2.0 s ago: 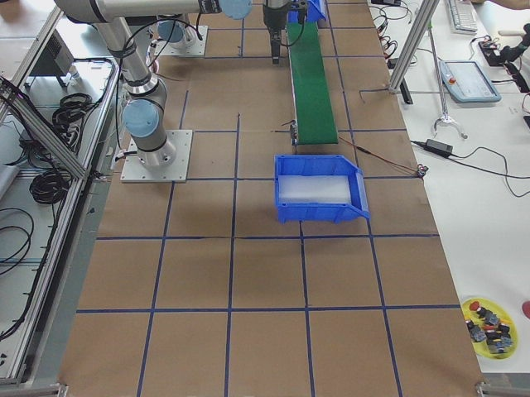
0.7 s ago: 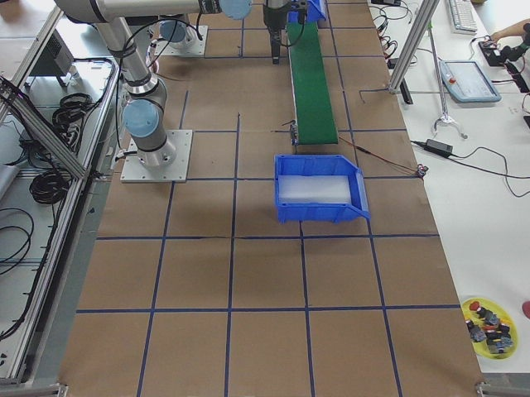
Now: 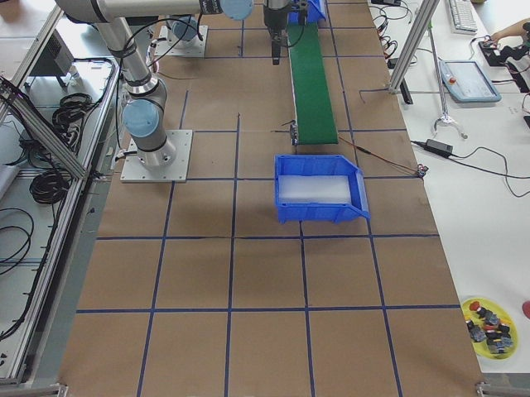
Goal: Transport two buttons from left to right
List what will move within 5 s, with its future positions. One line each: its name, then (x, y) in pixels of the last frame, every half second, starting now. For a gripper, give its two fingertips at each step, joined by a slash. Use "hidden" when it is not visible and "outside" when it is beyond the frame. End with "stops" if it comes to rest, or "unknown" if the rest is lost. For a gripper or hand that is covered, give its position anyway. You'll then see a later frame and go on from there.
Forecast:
robot's left gripper: outside outside outside outside outside/(280, 6) (280, 6)/(279, 14) (281, 8)/(280, 16) (282, 7)/(282, 11) outside outside outside

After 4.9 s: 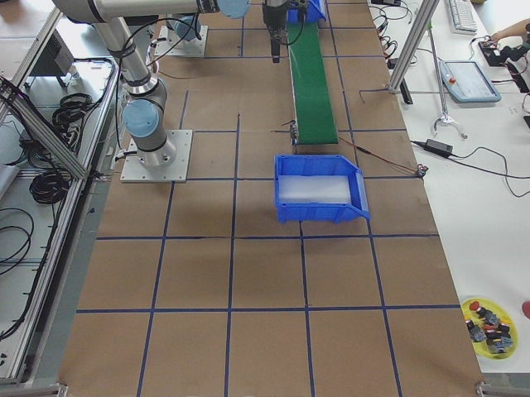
yellow push button: hidden hidden (308, 24) (305, 28) (302, 33) (301, 36) (302, 39) (302, 42) (303, 45) (303, 48) (303, 51)
robot's left gripper: outside (304, 0)/(304, 4) (309, 26)/(310, 30) (304, 33)/(304, 38) (302, 29)/(303, 37) (310, 12)/(311, 22) outside/(312, 3) outside outside outside outside/(304, 2)

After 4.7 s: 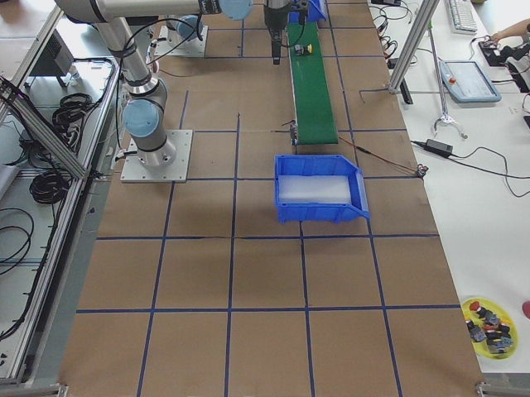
yellow push button: (303, 50) (304, 53) (304, 55) (305, 59) (305, 62) (306, 65) (306, 68) (306, 71) (307, 75) (308, 78) (308, 81)
robot's left gripper: outside outside/(302, 7) (299, 6)/(299, 14) (299, 9)/(299, 15) (302, 7)/(302, 11) outside outside outside outside (305, 11)/(307, 15) (302, 25)/(304, 28)

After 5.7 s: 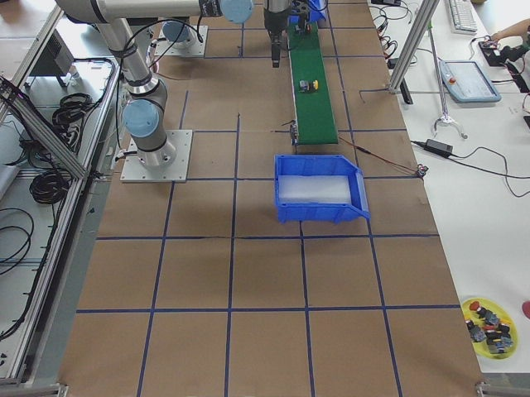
yellow push button: (309, 85) (309, 89) (309, 92) (310, 95) (311, 99) (311, 102) (311, 105) (312, 108) (312, 112) (320, 110) (325, 117)
robot's left gripper: (301, 24)/(304, 30) (306, 8)/(311, 16) outside/(308, 1) outside outside outside stops
robot's right gripper: (277, 51)/(276, 67) (277, 51)/(276, 67) (277, 52)/(277, 68) (294, 65)/(294, 81) (310, 76)/(311, 93) (318, 89)/(318, 105) (316, 96)/(316, 112) (314, 101)/(313, 117) (313, 108)/(312, 119) (318, 102)/(317, 109) (331, 115)/(331, 123)

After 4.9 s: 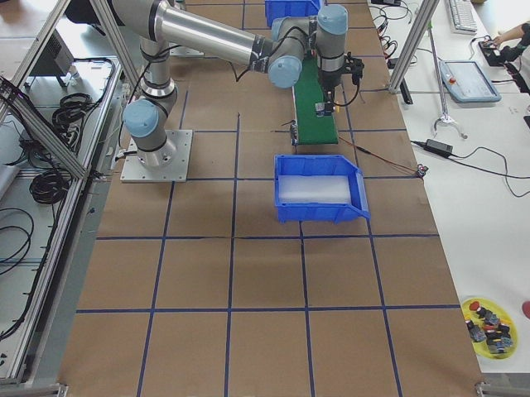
yellow push button: (326, 109) (322, 140) (318, 170) (309, 184) (301, 189) stops
red push button: hidden hidden (307, 59) (308, 61) (308, 64) (309, 66) (309, 69) (309, 71) (310, 74) hidden hidden
robot's right gripper: (328, 107)/(328, 115) (329, 147)/(330, 157) (322, 174)/(323, 183) (309, 186)/(310, 195) (302, 188)/(301, 197) (298, 188)/(298, 197) (299, 184)/(299, 198) (304, 177)/(304, 198) (323, 157)/(324, 179) (325, 119)/(328, 141) (322, 83)/(323, 102)

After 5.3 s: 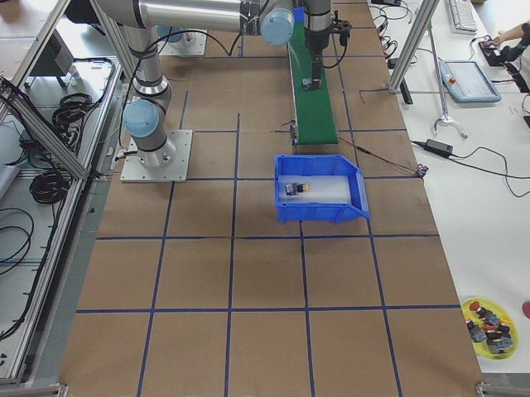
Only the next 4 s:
red push button: (311, 84) (312, 87) (312, 90) (312, 93) (313, 97) (313, 100) (314, 103) (315, 107) (318, 108)
robot's right gripper: (317, 70)/(316, 86) (313, 65)/(312, 80) (312, 66)/(312, 81) (315, 75)/(314, 90) (322, 87)/(321, 102) (320, 92)/(318, 107) (316, 95)/(314, 110) (312, 101)/(309, 116) (313, 107)/(312, 117)

